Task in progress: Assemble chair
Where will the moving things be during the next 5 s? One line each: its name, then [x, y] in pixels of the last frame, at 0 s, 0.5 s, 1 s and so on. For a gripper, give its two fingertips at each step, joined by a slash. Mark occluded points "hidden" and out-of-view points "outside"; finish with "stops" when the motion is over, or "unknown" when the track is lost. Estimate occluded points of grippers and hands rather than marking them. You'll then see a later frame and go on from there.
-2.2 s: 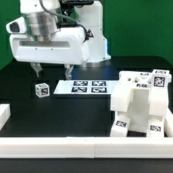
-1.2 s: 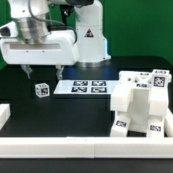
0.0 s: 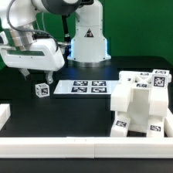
white cube nut with tags: [42, 90] [42, 90] [42, 90] [42, 90] [43, 90] [44, 90] [52, 91] [54, 92] stops
gripper: [31, 80]/[47, 82] [34, 84]/[46, 90] [33, 85]/[46, 90] [34, 86]/[44, 93] [36, 88]/[42, 93] [39, 89]/[45, 92] [46, 91]/[52, 93] [49, 92]/[57, 93] [48, 92]/[56, 94] [42, 89]/[59, 93] [44, 87]/[64, 89]

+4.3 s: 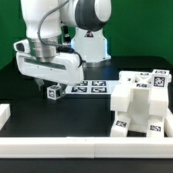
white cube nut with tags: [55, 92] [55, 92] [55, 92] [55, 92] [55, 92] [54, 89] [53, 85] [71, 71] [90, 58] [105, 51] [115, 56]
gripper: [45, 91]/[60, 95] [42, 87]/[61, 90] [45, 86]/[64, 88] [38, 88]/[56, 90] [44, 88]/[61, 92] [46, 89]/[56, 92] [47, 79]/[55, 80] [56, 62]/[66, 61] [73, 52]/[84, 51] [92, 48]/[105, 48] [116, 54]/[130, 54]

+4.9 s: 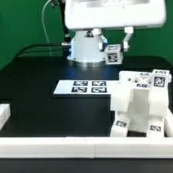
white cube nut with tags: [114, 54] [120, 61] [126, 68] [129, 71] [129, 70] [127, 70] [126, 71] [130, 68] [130, 68] [127, 71] [125, 74]
gripper: [109, 51]/[122, 51] [117, 56]/[131, 56] [120, 64]/[134, 65] [122, 67]/[136, 67] [122, 65]/[136, 65] [119, 66]/[134, 66] [117, 67]/[132, 68] [126, 62]/[140, 62] [118, 65]/[132, 65] [118, 67]/[132, 68] [118, 69]/[132, 70]

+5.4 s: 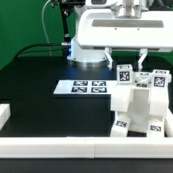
gripper: [118, 70]/[132, 70] [109, 70]/[141, 71] [112, 59]/[145, 60] [113, 59]/[146, 61] [110, 64]/[142, 66] [105, 67]/[137, 68] [105, 68]/[137, 69] [115, 68]/[128, 69] [117, 67]/[126, 71] [121, 68]/[123, 73] [121, 66]/[131, 76]

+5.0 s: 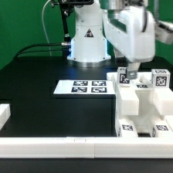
gripper: [121, 66]/[131, 76] [121, 65]/[142, 72] [109, 71]/[141, 74] [112, 74]/[131, 76] [116, 74]/[128, 76] [124, 74]/[127, 78] [122, 72]/[132, 79] [113, 73]/[140, 77] [110, 76]/[136, 78] [117, 76]/[129, 78] [123, 75]/[128, 79]

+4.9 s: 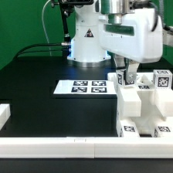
gripper: [121, 76]/[128, 78] [125, 76]/[126, 79] [116, 74]/[141, 80] [112, 75]/[141, 79] [121, 76]/[132, 78] [127, 76]/[130, 80] [126, 76]/[131, 81] [118, 75]/[141, 81] [109, 78]/[139, 81] [118, 79]/[130, 81] [122, 78]/[128, 81]

